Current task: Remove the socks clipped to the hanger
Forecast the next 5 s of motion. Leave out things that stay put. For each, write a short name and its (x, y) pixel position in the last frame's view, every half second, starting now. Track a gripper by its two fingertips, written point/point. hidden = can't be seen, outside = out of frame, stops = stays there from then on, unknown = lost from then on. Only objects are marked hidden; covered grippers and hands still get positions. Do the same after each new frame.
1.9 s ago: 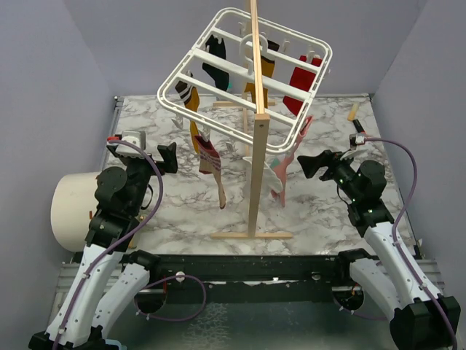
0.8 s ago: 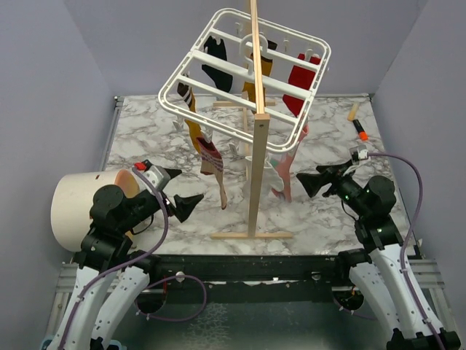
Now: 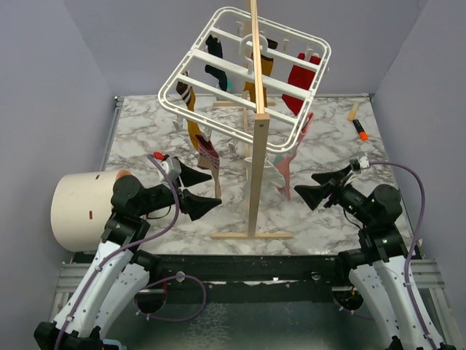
wooden rack: (254, 128) (254, 128) (254, 128) (260, 126) (270, 125) (284, 121) (299, 118) (314, 115) (326, 113) (332, 112) (333, 113)
white clip hanger: (246, 81) (246, 81) (246, 80) (248, 77) (256, 75) (267, 70) (279, 65) (298, 63) (310, 62) (315, 63) (317, 65)
maroon and tan striped sock: (210, 160) (209, 160) (208, 160) (213, 155) (222, 153) (238, 151) (256, 150) (279, 149) (299, 149) (305, 149) (300, 150)
mustard sock with striped cuff: (191, 112) (191, 112) (191, 112) (194, 109) (202, 108) (211, 108) (221, 114) (236, 121) (248, 123) (253, 123) (254, 119)
mustard sock with striped cuff: (260, 74) (260, 74) (260, 74) (257, 78) (261, 78) (266, 71) (268, 67) (271, 65) (275, 63) (280, 62) (291, 64)
black sock: (216, 63) (217, 64) (218, 64) (213, 66) (219, 67) (226, 64) (227, 64) (234, 63) (241, 64) (247, 66) (255, 66)
red sock: (299, 83) (300, 83) (301, 83) (300, 82) (308, 77) (312, 69) (312, 68) (315, 60) (317, 55) (321, 56) (334, 61)
pink patterned sock: (288, 159) (289, 158) (290, 158) (290, 156) (302, 149) (318, 139) (325, 134) (336, 125) (346, 114) (350, 112) (353, 122)
white sock: (264, 176) (263, 175) (261, 174) (266, 169) (275, 167) (289, 162) (307, 154) (333, 147) (352, 141) (356, 139) (351, 145)
robot's left gripper: (213, 178)/(222, 200) (252, 202)/(251, 225) (259, 195)/(263, 209) (267, 196)/(268, 199) (278, 193)/(279, 196) (299, 185)/(300, 188) (317, 177)/(318, 180) (339, 170)/(341, 173) (358, 162)/(360, 164) (344, 147)/(365, 166) (312, 158)/(333, 178)
robot's right gripper: (296, 186)/(311, 175) (295, 186)/(310, 174) (295, 186)/(310, 175) (295, 187)/(310, 176) (322, 165)/(344, 162) (348, 147)/(373, 154) (357, 145)/(382, 154) (368, 142)/(394, 153) (375, 142)/(401, 155) (368, 144)/(392, 155) (353, 141)/(376, 152)

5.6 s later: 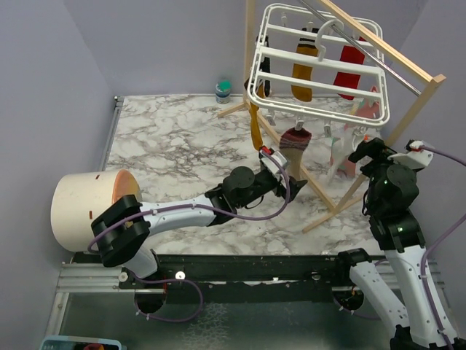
wooden rack: (335, 113) (339, 112) (344, 111) (349, 108) stops
white clip hanger: (320, 67) (324, 64) (328, 60) (341, 57) (347, 59) stops
maroon and tan striped sock: (294, 152) (299, 146) (298, 139) (300, 135) (316, 142) (314, 152) (327, 150) (335, 149) (340, 148) (337, 148) (330, 147)
mustard sock with striped cuff: (255, 115) (257, 109) (259, 101) (272, 103) (276, 109) (275, 116) (276, 111) (277, 111) (282, 115) stops
mustard sock with striped cuff: (304, 65) (312, 62) (318, 58) (324, 59) (326, 58) (311, 66) (315, 60) (309, 60) (301, 62) (300, 63) (305, 63)
black sock: (264, 66) (270, 58) (276, 48) (292, 51) (283, 52) (278, 57) (277, 58) (274, 65) (271, 74) (272, 76) (274, 70)
red sock: (349, 69) (353, 67) (356, 64) (374, 66) (366, 58) (360, 68) (353, 58) (348, 55) (339, 54) (340, 55) (344, 59)
pink patterned sock: (355, 133) (356, 138) (354, 140) (365, 132) (375, 127) (376, 127) (377, 123) (376, 117) (375, 109) (375, 108) (376, 112)
white sock: (344, 152) (337, 153) (334, 153) (351, 150) (358, 156) (346, 154) (376, 144) (391, 138) (397, 133) (397, 135) (393, 142)
robot's left gripper: (288, 159)/(307, 181) (294, 172)/(306, 200) (291, 178)/(302, 206) (289, 179)/(300, 207) (288, 178)/(299, 206) (282, 176)/(296, 201) (270, 154)/(286, 174) (287, 153)/(298, 177) (296, 142)/(308, 166) (296, 135)/(307, 158) (298, 136)/(307, 159)
robot's right gripper: (363, 140)/(390, 156) (372, 134)/(399, 152) (372, 124)/(397, 144) (392, 126)/(413, 148) (387, 131)/(408, 153) (373, 150)/(395, 171) (362, 161)/(384, 179) (340, 159)/(360, 170) (324, 158)/(342, 160) (329, 156)/(333, 156) (329, 156)/(329, 156)

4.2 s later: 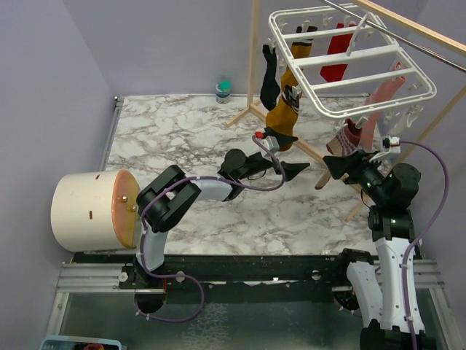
maroon and tan striped sock: (340, 148) (334, 147) (327, 147) stops
mustard sock with striped cuff: (297, 63) (302, 63) (307, 62) stops
black sock: (270, 79) (273, 73) (275, 67) (276, 63) (274, 62) (272, 63) (272, 66) (273, 68) (274, 65) stops
red sock: (337, 53) (342, 57) (346, 60) (348, 61) (346, 60) (345, 59) (348, 59) (351, 59) stops
pink patterned sock: (375, 106) (376, 110) (377, 114) (377, 116) (377, 115) (377, 115) (377, 115) (376, 115) (379, 114) (383, 113) (382, 110)
white sock: (399, 131) (395, 138) (392, 146) (389, 149) (389, 149) (389, 148) (389, 148) (389, 147) (390, 147) (385, 149) (382, 149)
robot's left gripper: (297, 138)/(309, 161) (296, 136)/(307, 159) (295, 133)/(303, 155) (302, 126)/(305, 149) (309, 133)/(307, 153) (310, 146)/(308, 152) (309, 149)/(309, 149) (308, 152)/(308, 152) stops
robot's right gripper: (326, 156)/(337, 157) (330, 155)/(331, 155) (325, 157)/(326, 156) (319, 159)/(319, 159) (316, 160)/(316, 160) (315, 160)/(316, 160) (312, 162)/(320, 159) (325, 157)/(343, 152) (331, 137)/(347, 133) (334, 120)/(348, 116) (336, 112)/(348, 108)

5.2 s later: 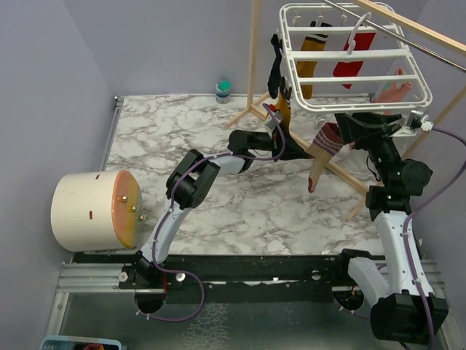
maroon and tan striped sock: (325, 148) (325, 148) (304, 168) (286, 178) (276, 186) (276, 190) (276, 194) stops
mustard sock with striped cuff: (283, 112) (282, 110) (281, 111) (280, 116) (278, 118) (279, 120) (279, 120) (278, 120) (278, 118) (277, 114) (276, 121)
red sock: (353, 58) (339, 54) (354, 56) (352, 56) (345, 54) (350, 54) (345, 54) (348, 55) (348, 53) (351, 53) (347, 61)
white sock: (384, 148) (380, 149) (379, 149) (374, 150) (377, 150) (379, 149) (379, 149) (379, 149) (379, 149) (379, 149) (388, 146)
robot's left gripper: (307, 154)/(307, 154) (307, 154)/(307, 154) (306, 154)/(306, 154) (288, 173)/(288, 173) (273, 175)/(274, 175) (247, 164)/(265, 181) (243, 144)/(258, 159) (263, 132)/(274, 149) (271, 127)/(280, 144) (277, 134)/(278, 134) (273, 143)/(273, 143)
robot's right gripper: (339, 111)/(349, 105) (340, 109)/(347, 106) (341, 108)/(346, 106) (341, 109)/(345, 106) (341, 110)/(345, 108) (340, 111)/(344, 109) (340, 112)/(344, 110) (340, 112)/(344, 110) (340, 113)/(344, 111) (340, 113)/(344, 111) (332, 119)/(345, 113)

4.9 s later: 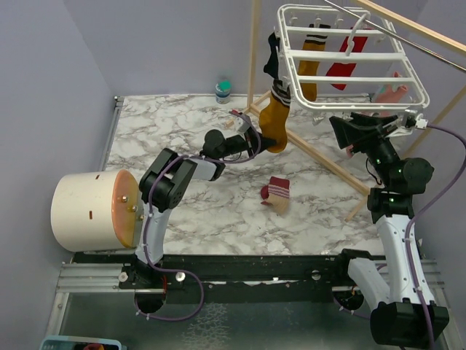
mustard sock with striped cuff: (275, 119) (277, 130) (284, 138) (290, 144) (290, 145) (289, 144) (289, 144) (280, 171) (277, 194) (275, 198) (274, 198)
mustard sock with striped cuff: (311, 63) (302, 76) (294, 77) (287, 79) (284, 81) (286, 83) (288, 78) (283, 80) (288, 79) (284, 81) (281, 80)
black sock: (273, 63) (273, 78) (270, 91) (266, 97) (263, 91) (267, 94) (268, 96) (264, 90) (267, 96) (265, 91) (263, 96)
red sock: (347, 58) (347, 69) (335, 64) (321, 57) (311, 52) (322, 58) (324, 59) (321, 58) (324, 58) (319, 55) (313, 53)
pink patterned sock: (377, 113) (381, 116) (381, 100) (379, 87) (378, 83) (383, 86) (382, 85) (381, 86) (383, 87) (378, 84) (374, 83)
white sock: (385, 147) (398, 142) (402, 133) (401, 124) (398, 120) (405, 121) (402, 121) (403, 120) (404, 119) stops
robot's left gripper: (275, 140)/(275, 140) (274, 156)/(274, 156) (287, 169)/(287, 169) (286, 170)/(286, 170) (286, 170)/(286, 170) (286, 170)/(286, 170) (286, 170)/(286, 170) (283, 174)/(283, 174) (277, 198)/(281, 205) (250, 188)/(268, 208) (232, 143)/(255, 155)
robot's right gripper: (333, 116)/(345, 111) (322, 150)/(335, 145) (300, 152)/(312, 147) (291, 129)/(305, 122) (295, 116)/(310, 108) (304, 101)/(316, 95) (305, 96)/(312, 92) (306, 93)/(311, 90) (305, 95)/(311, 92) (309, 101)/(314, 98) (308, 103)/(314, 101)

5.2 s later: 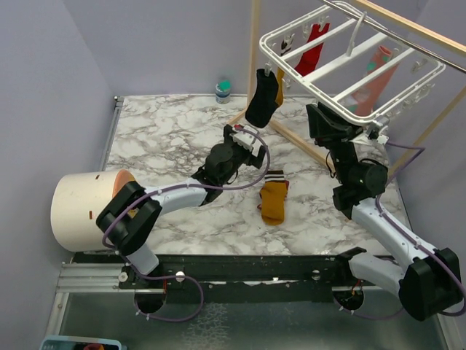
white clip hanger: (351, 63) (352, 63) (350, 63) (351, 64) (351, 64) (361, 64) (356, 60) (355, 63) (359, 65) (352, 60) (357, 61)
mustard sock with striped cuff: (280, 79) (285, 80) (281, 76) (287, 76) (285, 80) (273, 107) (269, 112) (274, 105) (279, 100) (267, 112) (272, 104)
black sock: (262, 99) (268, 96) (264, 90) (259, 87) (254, 95) (271, 128) (273, 132) (271, 131) (271, 130) (276, 135) (278, 134)
red sock: (311, 52) (319, 55) (314, 50) (318, 54) (324, 59) (292, 69) (272, 73) (289, 69) (298, 73) (283, 60) (288, 70)
pink patterned sock: (374, 83) (377, 84) (373, 82) (375, 84) (376, 94) (362, 79) (338, 62) (352, 75) (374, 74) (347, 69) (365, 66)
white sock: (401, 116) (406, 118) (398, 118) (402, 121) (400, 123) (405, 103) (382, 68) (403, 93) (407, 91) (402, 71) (403, 83)
robot's left gripper: (244, 132)/(267, 146) (253, 117)/(275, 130) (259, 100)/(283, 112) (260, 106)/(260, 106) (251, 119)/(251, 119) (264, 152)/(264, 152) (266, 154)/(266, 154) (266, 155)/(266, 155) (270, 158)/(270, 158) stops
robot's right gripper: (309, 104)/(314, 101) (309, 105)/(315, 102) (306, 105)/(311, 102) (300, 107)/(314, 99) (294, 135)/(312, 127) (284, 149)/(299, 142) (280, 119)/(292, 113) (283, 117)/(294, 108) (277, 113)/(288, 104) (274, 108)/(285, 100) (276, 105)/(288, 98)

